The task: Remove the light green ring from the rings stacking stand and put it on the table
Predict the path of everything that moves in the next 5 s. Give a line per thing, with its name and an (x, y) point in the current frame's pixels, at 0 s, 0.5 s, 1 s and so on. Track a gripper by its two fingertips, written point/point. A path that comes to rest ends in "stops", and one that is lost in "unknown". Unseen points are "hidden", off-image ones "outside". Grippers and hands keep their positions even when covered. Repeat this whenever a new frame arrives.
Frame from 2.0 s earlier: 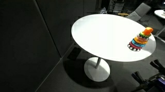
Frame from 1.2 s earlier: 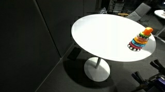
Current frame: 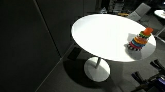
gripper: outside outside/(162, 8) outside/(159, 12) (163, 15)/(154, 17) (159, 21)/(151, 23) (158, 26)/(149, 28) (156, 30)/(146, 32) (153, 32)/(143, 34) (152, 34)/(142, 36) (151, 34)/(142, 36) (149, 35)/(142, 36)

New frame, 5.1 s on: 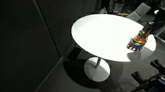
light green ring: (144, 33) (145, 28) (148, 22) (152, 21) (155, 23) (154, 28) (152, 32) (149, 34) (147, 36) (146, 38) (145, 39)
gripper: (149, 35)/(142, 36) (149, 31)/(142, 32) (152, 24)/(145, 24) (157, 21)/(150, 21) (159, 25)/(152, 25) (159, 30)/(151, 30) (157, 34)/(149, 34) (154, 36)/(147, 36) (152, 38)/(144, 38) (151, 39)/(144, 39) (152, 38)/(142, 38)

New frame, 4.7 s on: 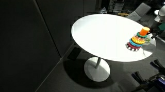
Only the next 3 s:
gripper: (151, 39)/(143, 39) (151, 38)/(142, 38) (153, 36)/(143, 36) (158, 31)/(148, 32) (162, 24)/(152, 25) (163, 16)/(153, 17) (163, 13)/(154, 15)

